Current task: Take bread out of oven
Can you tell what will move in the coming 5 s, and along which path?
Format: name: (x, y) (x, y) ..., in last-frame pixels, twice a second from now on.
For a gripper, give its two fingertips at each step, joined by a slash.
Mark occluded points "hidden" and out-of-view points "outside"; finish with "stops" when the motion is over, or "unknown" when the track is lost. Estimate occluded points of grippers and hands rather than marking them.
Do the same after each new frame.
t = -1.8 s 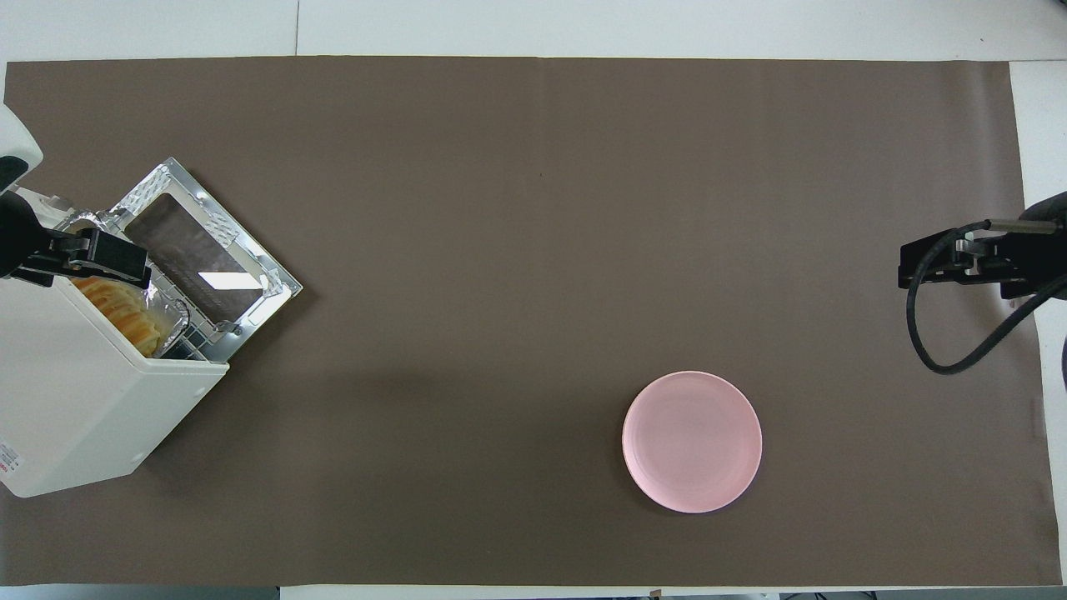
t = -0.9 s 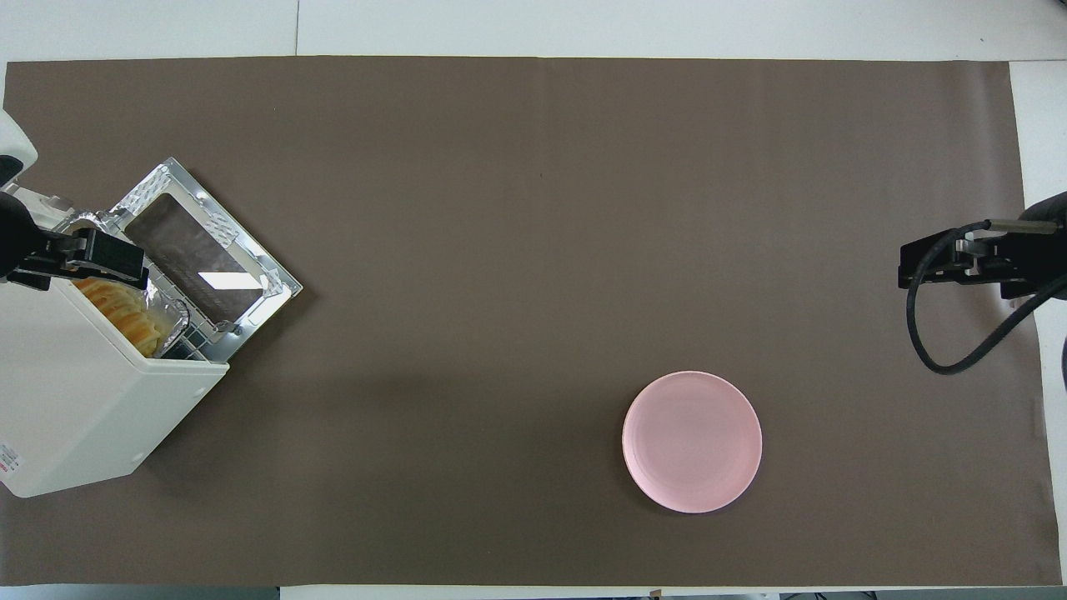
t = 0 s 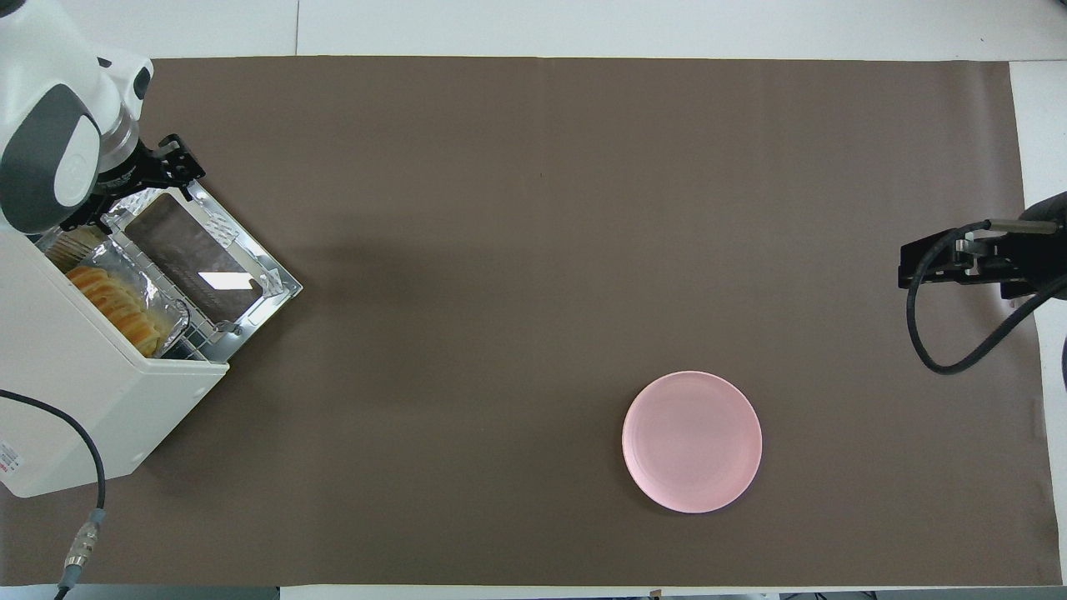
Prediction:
aluminium foil tray: (113, 307) (114, 306) (120, 303) (126, 300) (164, 260) (304, 238) (452, 276) (533, 317) stops
golden ridged bread roll: (113, 312) (114, 311) (120, 309) (126, 306) (168, 267) (306, 248) (448, 283) (527, 320) stops
robot's left gripper: (178, 194)/(102, 225) (186, 214)/(121, 247) (192, 237)/(132, 274) (195, 238)/(145, 275) (182, 235)/(175, 240) (327, 175)/(326, 176) (539, 272)/(538, 272) (574, 317)/(574, 317) (602, 304)/(560, 303) (389, 220)/(311, 235) (162, 284)/(63, 300)
robot's right gripper: (1003, 287)/(906, 277) (1003, 287)/(906, 277) (1003, 287)/(906, 277) (1003, 287)/(906, 277) (1003, 287)/(906, 277) (1003, 287)/(906, 277) (1005, 290)/(908, 280) (999, 288)/(904, 279) (893, 268)/(811, 265) (769, 290)/(694, 303) (659, 310)/(593, 325)

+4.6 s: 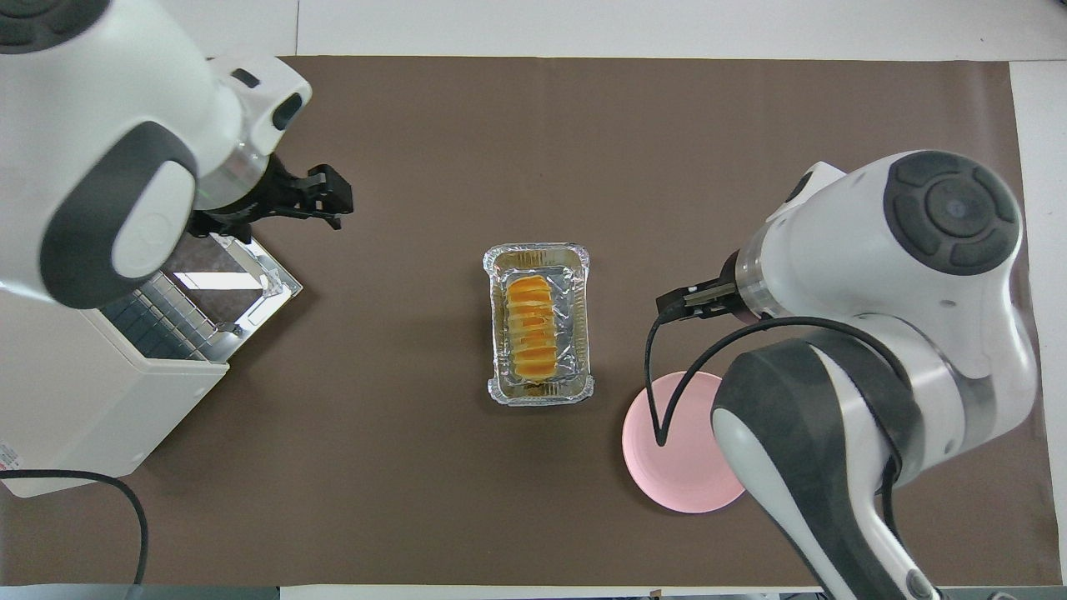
aluminium foil tray: (539, 323) (539, 323) (539, 323) (544, 323) (609, 287) (700, 267) (696, 279) stops
golden ridged bread roll: (532, 327) (532, 327) (532, 327) (536, 327) (602, 292) (690, 275) (684, 284) stops
robot's left gripper: (341, 218)/(260, 233) (161, 298)/(61, 313) (173, 332)/(76, 343) (148, 327)/(54, 335) (146, 324)/(52, 332) stops
robot's right gripper: (751, 294)/(676, 310) (650, 312)/(585, 325) (627, 325)/(572, 328) (609, 326)/(583, 324) (631, 293)/(630, 293) (753, 266)/(752, 266) (738, 280)/(734, 280) (750, 271)/(702, 267) (710, 284)/(655, 278) (705, 294)/(660, 289) (687, 299)/(675, 298)

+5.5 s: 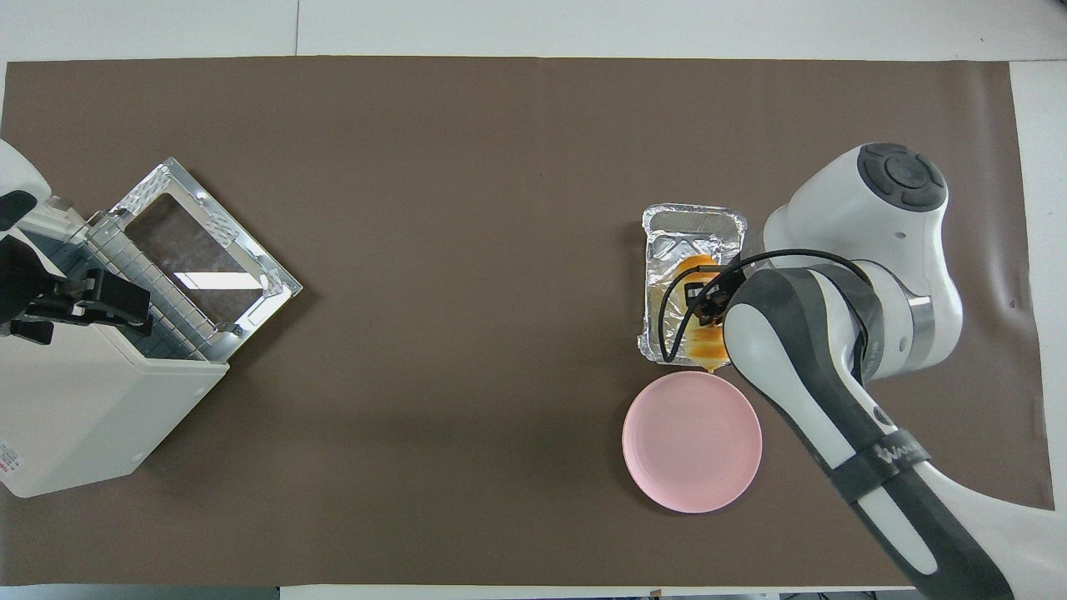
golden ridged bread roll: (705, 313) (713, 408) (710, 445) (693, 452) stops
robot's right gripper: (710, 321)/(704, 321) (727, 423)/(720, 423) (719, 463)/(714, 463) (698, 462)/(686, 462) (724, 442)/(664, 444) (801, 349)/(726, 349) (904, 318)/(815, 327) (963, 290)/(874, 290) (973, 290)/(884, 288) (981, 289)/(893, 286) (991, 291)/(903, 287)

